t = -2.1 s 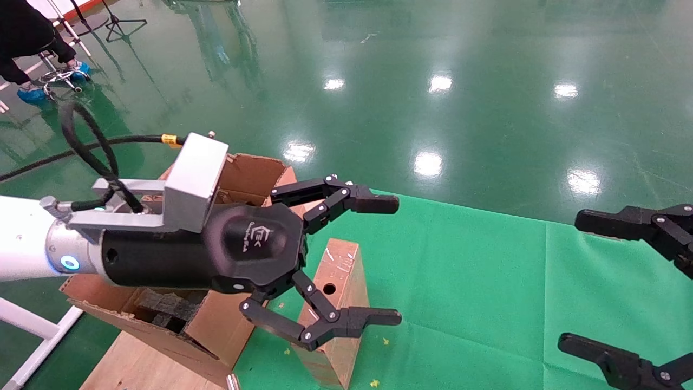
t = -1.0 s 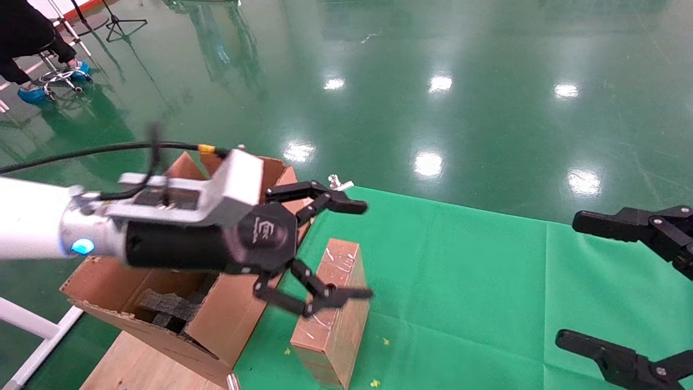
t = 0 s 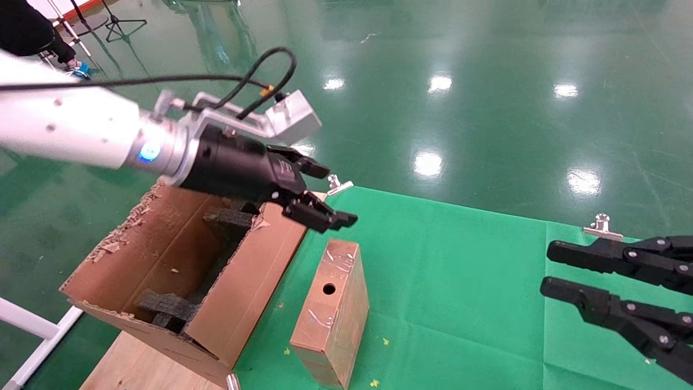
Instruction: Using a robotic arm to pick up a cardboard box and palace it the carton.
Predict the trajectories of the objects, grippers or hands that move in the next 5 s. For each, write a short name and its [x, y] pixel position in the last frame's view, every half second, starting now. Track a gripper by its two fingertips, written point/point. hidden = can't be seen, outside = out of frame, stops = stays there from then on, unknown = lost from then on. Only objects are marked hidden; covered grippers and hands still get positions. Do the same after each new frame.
small cardboard box: [330, 314] [330, 314] [330, 314] [330, 314] [331, 314] [332, 314] [343, 311] [288, 125] [159, 164] [154, 228] [154, 250]
left gripper: [328, 173]/[356, 219] [304, 215]/[354, 252] [303, 257]/[358, 295] [308, 268]/[363, 304] [316, 273]/[362, 303] [328, 283]/[358, 300] [330, 272]/[361, 288] [256, 92]/[281, 103] [135, 139]/[156, 148] [136, 206]/[157, 216] [136, 228]/[156, 238]
right gripper: [548, 250]/[541, 286] [547, 262]/[544, 275] [547, 264]/[545, 273] [547, 263]/[544, 274] [551, 250]/[544, 290] [558, 232]/[545, 314] [573, 221]/[556, 336] [576, 220]/[559, 341] stops

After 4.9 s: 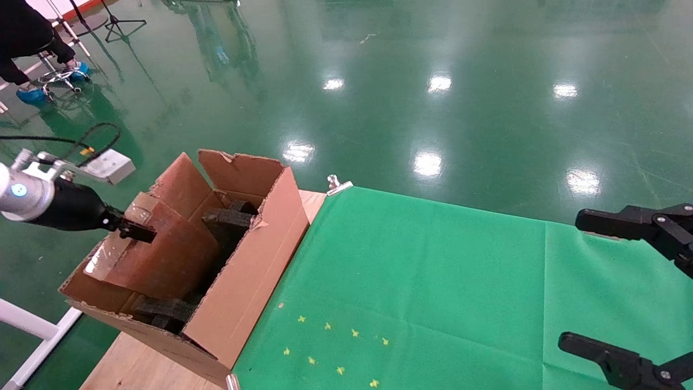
small cardboard box: [153, 248] [160, 257] [161, 257] [204, 282] stops
left gripper: [133, 226]/[154, 236] [145, 236]/[167, 247] [144, 236]/[165, 247] [140, 216]/[175, 239] [166, 159]/[199, 189] [189, 145]/[221, 180] [249, 160]/[275, 200] [307, 178]/[327, 229] [360, 194]/[373, 263] [391, 203]/[397, 305] [400, 206]/[402, 325]

